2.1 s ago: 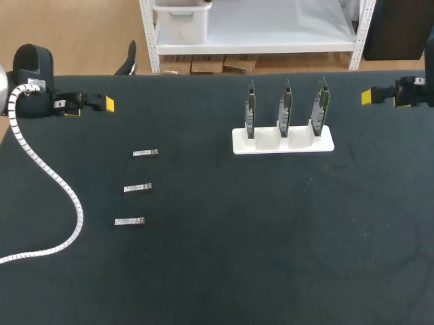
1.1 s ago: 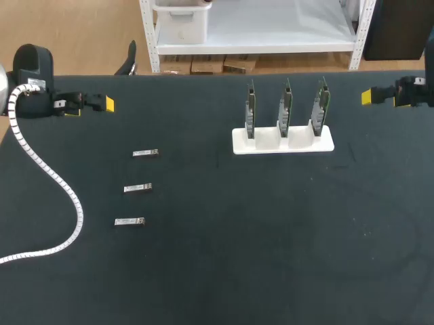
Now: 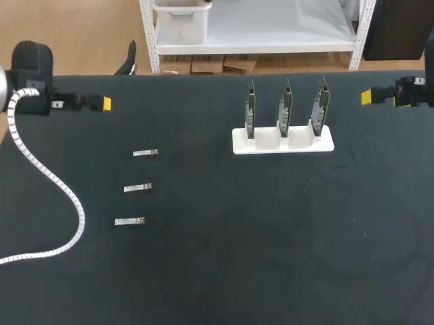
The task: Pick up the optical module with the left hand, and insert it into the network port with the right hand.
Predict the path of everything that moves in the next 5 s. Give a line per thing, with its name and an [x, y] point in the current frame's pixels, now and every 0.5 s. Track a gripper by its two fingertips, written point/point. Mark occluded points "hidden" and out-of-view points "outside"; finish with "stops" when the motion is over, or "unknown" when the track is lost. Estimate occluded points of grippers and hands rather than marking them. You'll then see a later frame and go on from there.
robot's left gripper: [75, 104]/[107, 105] [82, 111]/[107, 131] [96, 106]/[106, 137] [97, 102]/[104, 132] [117, 110]/[118, 143] [122, 124]/[123, 155] [127, 133]/[129, 163] [137, 138]/[137, 167] [135, 141]/[136, 168] [133, 144]/[136, 171] [135, 145]/[137, 172]

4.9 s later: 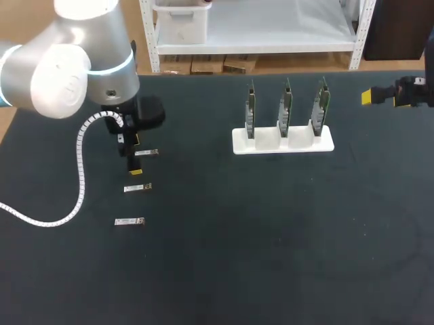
silver optical module: [145, 153] [145, 153] [151, 144] [156, 83] [151, 80] [183, 62] [215, 49] [234, 51] [247, 56] [252, 59] [253, 60]
robot's left gripper: [135, 145]/[137, 172] [134, 153]/[136, 165] [139, 147]/[140, 151] [147, 90]/[148, 94] [143, 89]/[144, 93] [182, 76]/[183, 79] [216, 57]/[216, 60] [236, 64]/[236, 67] [248, 69]/[248, 73] [252, 74]/[252, 77] [255, 73]/[255, 76]

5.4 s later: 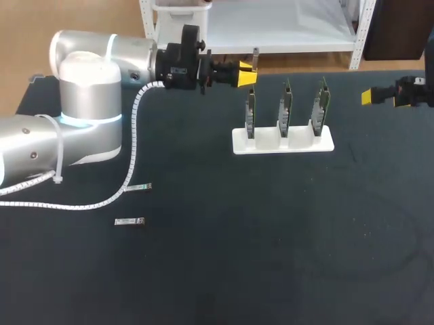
robot's right gripper: [365, 101]/[395, 103] [365, 101]/[395, 103] [365, 101]/[395, 103] [365, 98]/[395, 99] [344, 70]/[369, 56] [330, 70]/[347, 51] [322, 76]/[326, 51] [302, 67]/[299, 39] [287, 65]/[281, 45] [277, 66]/[267, 49] [270, 67]/[263, 48]

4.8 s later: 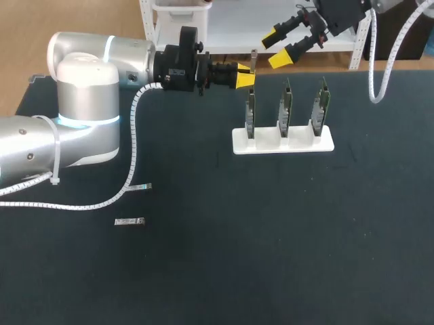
silver optical module: [254, 62] [254, 62] [254, 62] [254, 62] [254, 62] [254, 62] [253, 62] [254, 64] [255, 67] [257, 68] [258, 70]
robot's left gripper: [254, 75]/[254, 78] [254, 75]/[254, 78] [254, 75]/[254, 78] [254, 75]/[254, 78] [254, 75]/[254, 78] [254, 75]/[254, 78] [254, 75]/[254, 78] [254, 74]/[254, 79] [254, 66]/[253, 88] [238, 65]/[240, 91] [232, 77]/[237, 102]
robot's right gripper: [271, 63]/[263, 45] [263, 67]/[259, 47] [257, 67]/[255, 47] [253, 67]/[251, 46] [254, 67]/[251, 46] [253, 67]/[250, 47] [252, 62]/[251, 52] [252, 59]/[252, 56] [255, 59]/[255, 56] [258, 61]/[258, 57] [259, 62]/[259, 59]

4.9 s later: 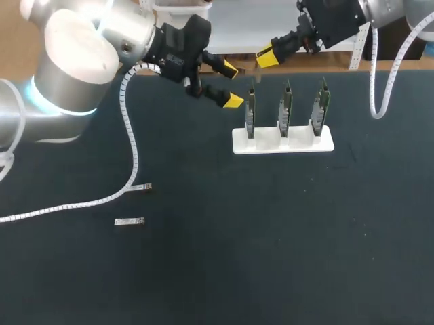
silver optical module: [258, 70] [258, 70] [259, 71] [258, 73] [254, 76] [252, 79] stops
robot's right gripper: [259, 62]/[259, 59] [260, 63]/[259, 59] [258, 63]/[258, 59] [260, 65]/[259, 61] [253, 71]/[252, 68] stops

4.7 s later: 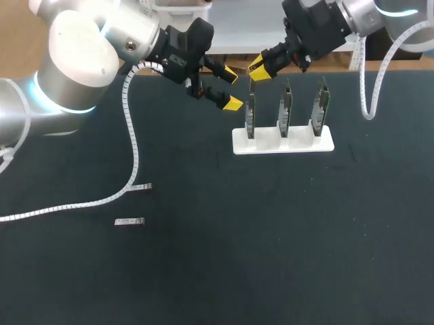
silver optical module: [252, 81] [252, 79] [252, 83] [251, 86] [251, 89] [251, 94] stops
robot's right gripper: [252, 75]/[251, 71] [252, 74]/[251, 70] [251, 76]/[250, 72] [252, 81]/[251, 77] [251, 84]/[250, 79] [262, 83]/[258, 61] [271, 72]/[265, 54] [263, 65]/[262, 63] [256, 72]/[256, 72] [251, 76]/[251, 76] [251, 79]/[251, 79]

